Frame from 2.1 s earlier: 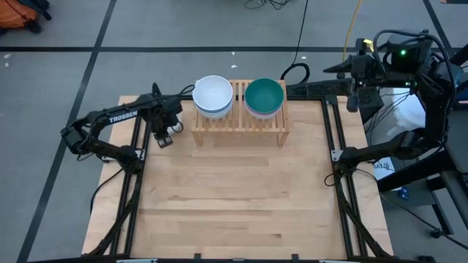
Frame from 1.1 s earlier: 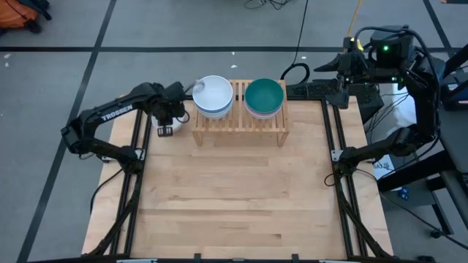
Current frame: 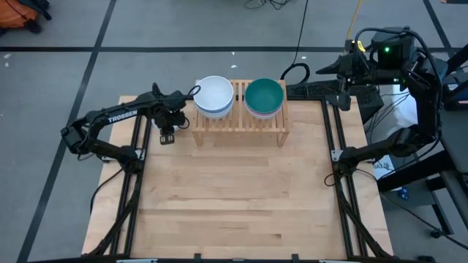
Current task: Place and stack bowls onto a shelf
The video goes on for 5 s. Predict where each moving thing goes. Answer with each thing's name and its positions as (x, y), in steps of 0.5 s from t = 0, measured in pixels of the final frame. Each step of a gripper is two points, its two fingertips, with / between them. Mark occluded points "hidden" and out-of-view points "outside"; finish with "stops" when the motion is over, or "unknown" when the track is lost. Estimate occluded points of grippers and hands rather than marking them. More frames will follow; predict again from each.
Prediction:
white bowl: (167, 118) (167, 118) (167, 118) (167, 117) (167, 116) (165, 115) (157, 114) (149, 112) (158, 85) (178, 94) (215, 145)
robot's left gripper: (170, 129)/(171, 132) (172, 127)/(173, 131) (172, 128)/(173, 131) (170, 129)/(171, 133) (169, 127)/(170, 130) (173, 126)/(174, 130) (170, 132)/(171, 133) (159, 129)/(159, 129) (166, 101)/(166, 101) (180, 113)/(180, 114) (205, 165)/(205, 165)
robot's right gripper: (315, 81)/(317, 73) (315, 81)/(317, 73) (315, 81)/(317, 73) (315, 81)/(317, 73) (315, 81)/(317, 73) (315, 81)/(317, 73) (315, 81)/(317, 73) (315, 81)/(317, 73) (316, 81)/(317, 72) (315, 81)/(317, 72) (309, 100)/(308, 92)

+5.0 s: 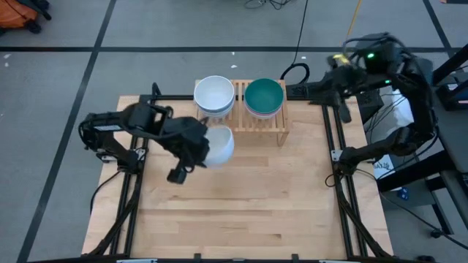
white bowl: (215, 145) (228, 167) (235, 170) (240, 174) (238, 175) (239, 173) (241, 170) (242, 162) (248, 128) (261, 85) (266, 82)
robot's left gripper: (205, 165)/(205, 165) (214, 186)/(214, 186) (222, 191)/(222, 191) (224, 189)/(224, 189) (224, 189)/(223, 189) (224, 183)/(224, 183) (228, 179)/(226, 182) (231, 165)/(228, 170) (224, 159)/(221, 164) (209, 118)/(210, 123) (196, 106)/(196, 111)
robot's right gripper: (309, 100)/(308, 92) (279, 135)/(275, 128) (265, 156)/(259, 148) (265, 166)/(259, 160) (258, 170)/(253, 164) (257, 175)/(253, 172) (257, 175)/(257, 175) (257, 172)/(257, 172) (259, 155)/(259, 155) (263, 101)/(263, 101) (264, 97)/(264, 97)

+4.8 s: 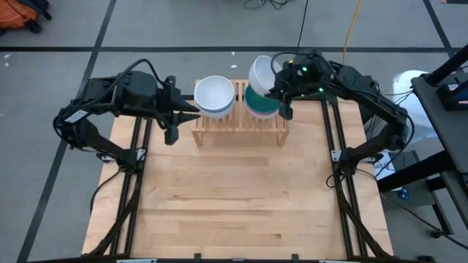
white bowl: (267, 76) (265, 90) (263, 92) stops
robot's left gripper: (201, 111)/(201, 117) (190, 104)/(192, 109) (189, 103)/(190, 108) (187, 105)/(189, 109) (187, 104)/(189, 109) (189, 102)/(190, 107) (189, 102)/(190, 107) (187, 101)/(188, 106) (159, 93)/(160, 98) (150, 94)/(152, 99) (151, 99)/(152, 104)
robot's right gripper: (266, 95)/(266, 95) (264, 105)/(264, 105) (262, 110)/(262, 109) (265, 114)/(265, 108) (267, 94)/(267, 88) (252, 91)/(252, 91) (245, 103)/(245, 103) (250, 96)/(250, 96) (290, 79)/(290, 79) (315, 77)/(315, 77) (315, 76)/(315, 76)

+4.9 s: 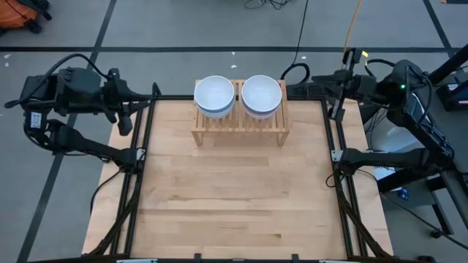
robot's left gripper: (151, 99)/(152, 104) (148, 99)/(149, 104) (133, 100)/(133, 105) (113, 100)/(113, 105) (106, 107)/(105, 112) (106, 111)/(105, 116) (104, 119)/(103, 124) (112, 129)/(112, 134) (138, 131)/(138, 135) (163, 133)/(163, 137) (176, 139)/(177, 143)
robot's right gripper: (315, 76)/(315, 76) (315, 76)/(315, 76) (320, 86)/(320, 86) (337, 102)/(337, 102) (343, 113)/(343, 113) (332, 120)/(332, 120) (322, 124)/(322, 124) (316, 124)/(316, 124) (309, 124)/(309, 124) (302, 128)/(302, 128) (299, 130)/(299, 130)

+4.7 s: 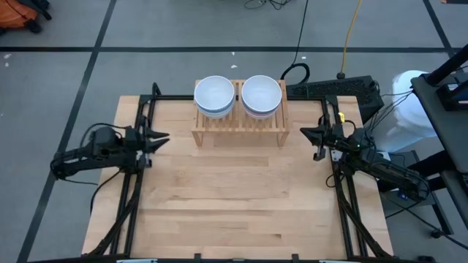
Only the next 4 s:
robot's left gripper: (169, 135)/(170, 139) (179, 141)/(179, 145) (183, 144)/(183, 148) stops

